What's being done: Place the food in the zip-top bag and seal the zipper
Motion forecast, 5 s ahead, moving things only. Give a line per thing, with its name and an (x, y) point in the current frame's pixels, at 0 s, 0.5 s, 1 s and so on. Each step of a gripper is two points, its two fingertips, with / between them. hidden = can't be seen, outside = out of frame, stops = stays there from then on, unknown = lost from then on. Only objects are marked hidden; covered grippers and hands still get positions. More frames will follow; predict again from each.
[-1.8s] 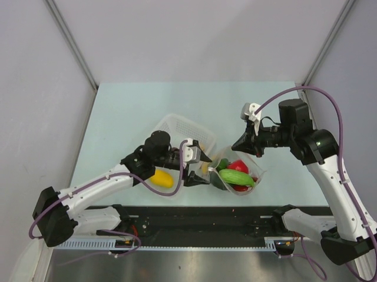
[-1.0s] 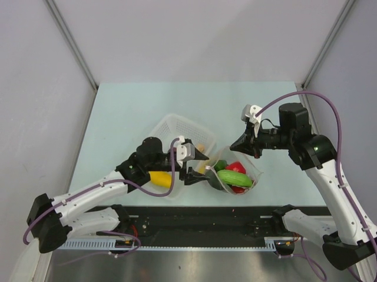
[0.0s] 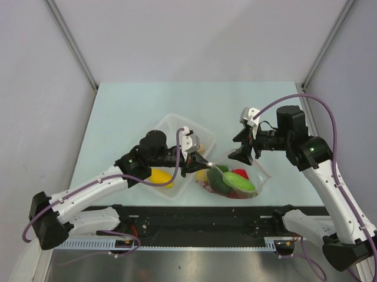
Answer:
clear zip-top bag of toy food: (233, 177) (232, 175) (232, 174) (229, 176) (226, 177) (223, 173) (220, 171) (220, 175) (221, 179) (219, 178) (217, 177)
robot's left gripper: (212, 166)/(212, 166) (213, 160)/(213, 160) (212, 160)/(212, 160) (212, 160)/(212, 160) (209, 160)/(209, 160) (204, 153)/(206, 163) (210, 145)/(213, 158) (216, 156)/(216, 156) (209, 156)/(209, 156) (211, 148)/(213, 162) (220, 155)/(220, 157)
robot's right gripper: (228, 156)/(232, 140) (233, 148)/(240, 125) (220, 158)/(222, 141) (210, 160)/(210, 148) (211, 155)/(211, 155) (219, 147)/(219, 147) (215, 148)/(215, 148) (214, 152)/(214, 151) (219, 154)/(219, 154) (223, 154)/(223, 154) (220, 155)/(220, 155)

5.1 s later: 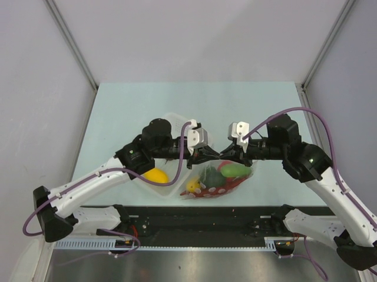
clear zip-top bag of toy food: (217, 177) (217, 176) (217, 176) (217, 177) (218, 176) (218, 173) (217, 169) (218, 167) (237, 139) (245, 120) (251, 108)
robot's left gripper: (220, 156)/(220, 156) (214, 155)/(214, 155) (207, 152)/(207, 153) (216, 153)/(217, 165) (213, 156)/(213, 156) (203, 153)/(203, 153) (197, 146)/(197, 146) (195, 144)/(195, 144) (217, 118)/(217, 118) (230, 93)/(230, 93) (237, 79)/(237, 79)
robot's right gripper: (220, 155)/(220, 155) (218, 156)/(218, 156) (219, 155)/(219, 155) (219, 156)/(219, 156) (218, 156)/(218, 156) (227, 154)/(227, 154) (247, 153)/(247, 153) (259, 156)/(259, 156) (277, 125)/(277, 125) (284, 108)/(284, 108) (289, 94)/(289, 94)

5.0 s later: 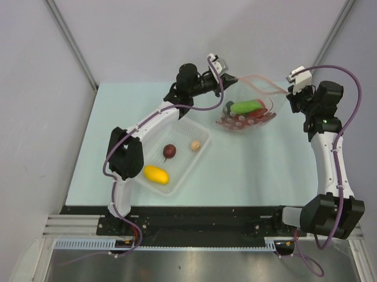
clear zip-top bag of toy food: (251, 107) (240, 134) (233, 152) (232, 154) (232, 155) (232, 155) (231, 154) (230, 153) (228, 154) stops
robot's left gripper: (237, 79)/(237, 79) (221, 129)/(221, 129) (209, 160)/(209, 162) (210, 159)/(208, 173) (210, 162)/(208, 179) (210, 163)/(207, 180) (209, 164)/(207, 180) (221, 141)/(222, 159) (237, 129)/(238, 150) (243, 139)/(244, 148) (241, 142)/(241, 142)
robot's right gripper: (289, 94)/(289, 94) (265, 151)/(265, 151) (255, 182)/(256, 178) (255, 186)/(258, 174) (251, 192)/(250, 180) (251, 196)/(249, 181) (245, 180)/(245, 180) (247, 160)/(247, 160) (242, 147)/(242, 147) stops

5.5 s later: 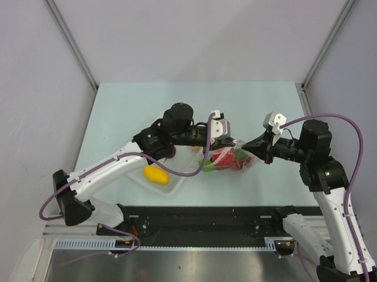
clear zip-top bag of toy food: (229, 157) (235, 155) (237, 153) (237, 147) (241, 142) (245, 140) (242, 146) (238, 144) (231, 145) (225, 148) (226, 158)
robot's left gripper: (234, 143)/(234, 143) (227, 143)/(227, 143) (210, 142)/(210, 142) (199, 143)/(199, 143) (189, 142)/(194, 160) (195, 144)/(203, 160) (199, 134)/(205, 150) (200, 132)/(205, 146) (203, 136)/(203, 136) (206, 141)/(206, 141) (209, 149)/(209, 149)
robot's right gripper: (242, 146)/(242, 146) (247, 138)/(247, 138) (255, 132)/(255, 132) (259, 127)/(259, 127) (261, 123)/(261, 123) (259, 123)/(259, 123) (255, 127)/(255, 127) (251, 127)/(251, 127) (247, 125)/(247, 125) (245, 142)/(258, 123) (220, 151)/(223, 133)

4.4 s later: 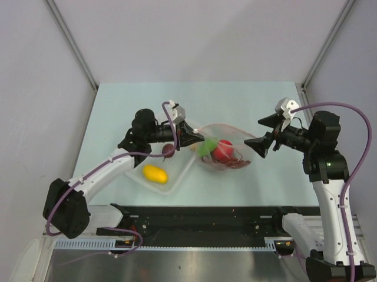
clear zip-top bag of toy food: (224, 147) (226, 157) (227, 166) (228, 175) (227, 175) (227, 172) (228, 170) (228, 170) (225, 168) stops
robot's left gripper: (205, 139)/(205, 139) (209, 149)/(209, 149) (209, 155)/(209, 155) (210, 157)/(210, 157) (209, 158)/(209, 158) (206, 155)/(206, 155) (203, 146)/(205, 159) (216, 155)/(216, 162) (210, 156)/(210, 156) (207, 155)/(208, 160) (212, 154)/(213, 163)
robot's right gripper: (245, 140)/(258, 121) (226, 149)/(229, 130) (207, 153)/(209, 141) (206, 152)/(208, 143) (205, 151)/(205, 149) (212, 151)/(212, 151) (220, 153)/(220, 153) (220, 156)/(220, 156) (226, 158)/(226, 158) (230, 160)/(230, 160) (229, 161)/(229, 161)

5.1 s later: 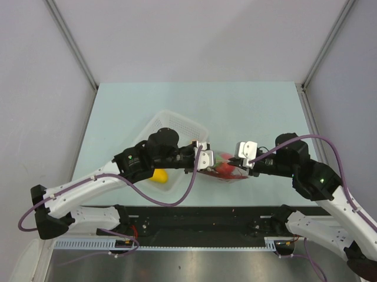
clear zip-top bag of toy food: (224, 166) (223, 168) (220, 177) (218, 182) (215, 176) (213, 169) (213, 168) (213, 170) stops
white plastic basket: (165, 152) (165, 152) (164, 151) (164, 151) (161, 147) (158, 144) stops
dark red toy fruit: hidden hidden (167, 149) (167, 149) (164, 146) (161, 144) stops
small beige toy garlic: (194, 144) (194, 144) (193, 143) (193, 143) (189, 139) (185, 134) stops
robot's left gripper: (215, 156)/(215, 164) (216, 165)/(216, 165) (212, 179)/(212, 179) (210, 189)/(210, 189) (213, 189)/(213, 189) (211, 181)/(211, 181) (210, 182)/(210, 182) (208, 188)/(208, 188) (207, 188)/(206, 192) (207, 189)/(206, 192) (207, 197)/(206, 200)
robot's right gripper: (228, 161)/(228, 161) (230, 164)/(230, 164) (236, 180)/(236, 180) (236, 190)/(236, 190) (239, 192)/(239, 192) (244, 184)/(244, 184) (247, 186)/(247, 186) (244, 196)/(242, 179) (243, 197)/(241, 177) stops

